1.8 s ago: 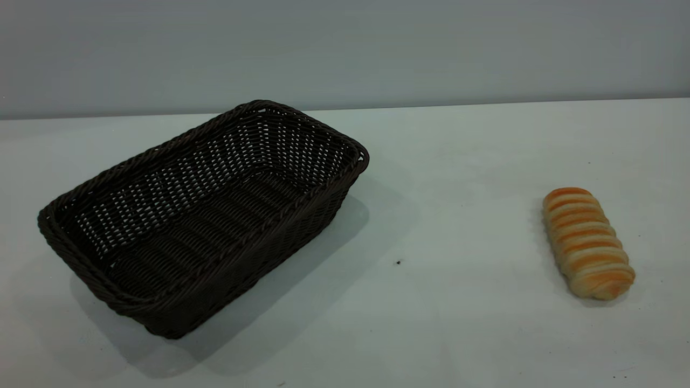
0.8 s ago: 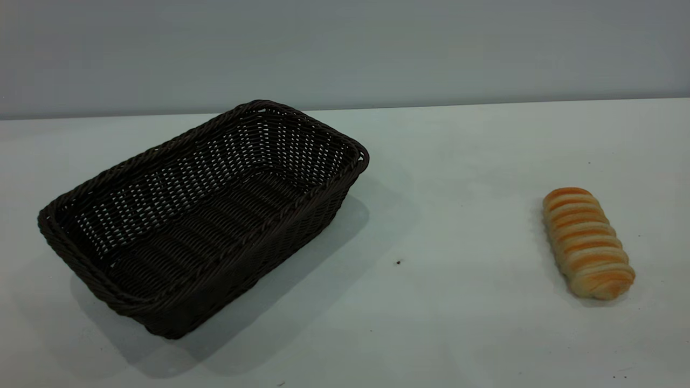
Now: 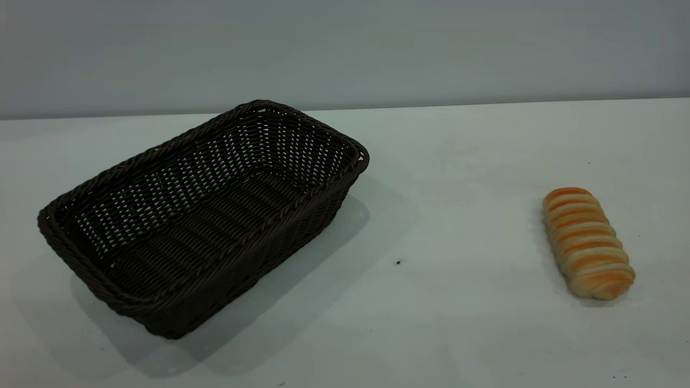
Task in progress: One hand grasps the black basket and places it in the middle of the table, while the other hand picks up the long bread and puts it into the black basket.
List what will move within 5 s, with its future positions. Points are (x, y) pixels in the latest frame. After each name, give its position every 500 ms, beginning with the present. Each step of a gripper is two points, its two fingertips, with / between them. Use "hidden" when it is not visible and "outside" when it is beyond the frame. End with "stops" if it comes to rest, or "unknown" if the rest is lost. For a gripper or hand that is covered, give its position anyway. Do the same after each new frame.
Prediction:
black wicker basket: (205, 218) (205, 218) (205, 218) (205, 218) (205, 218) (205, 218) (207, 213) (212, 203) (217, 192) (268, 199) (313, 224)
robot's left gripper: outside outside outside outside outside/(15, 222) (35, 266)/(85, 228) (60, 292)/(107, 257) (95, 293)/(106, 284) (88, 239)/(99, 231) (141, 170)/(154, 167) (185, 244)/(197, 242)

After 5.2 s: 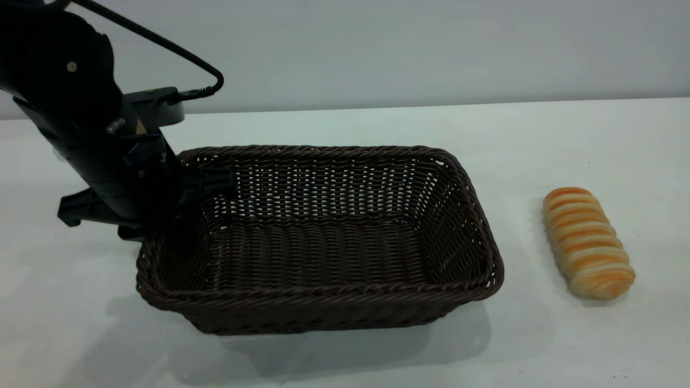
long striped bread: (588, 244) (588, 244) (588, 244) (588, 244) (588, 244) (588, 244) (588, 235) (592, 197) (596, 160) (506, 173) (398, 195)
robot's left gripper: (185, 247)/(199, 244) (154, 264)/(207, 254) (138, 206)/(195, 193) outside outside outside stops
robot's right gripper: outside outside outside outside (648, 170)/(688, 175) (590, 196)/(626, 194) (584, 227)/(619, 221) (589, 276)/(616, 270) (608, 215)/(611, 215) (489, 73)/(491, 72) (398, 204)/(400, 202)

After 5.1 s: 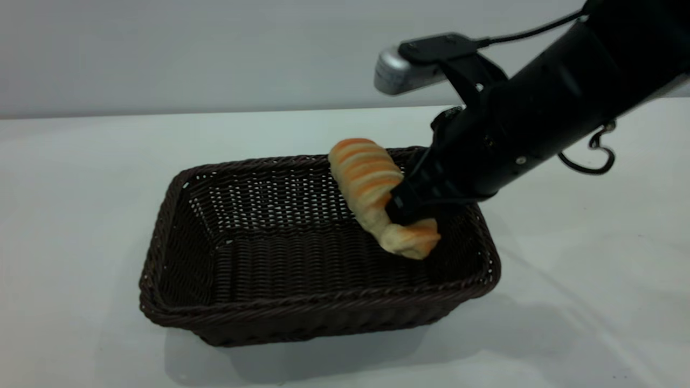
long striped bread: (381, 198) (377, 223) (374, 248) (373, 254) stops
robot's right gripper: (397, 214)/(399, 213) (373, 223)/(401, 207) outside outside outside outside outside outside outside outside outside

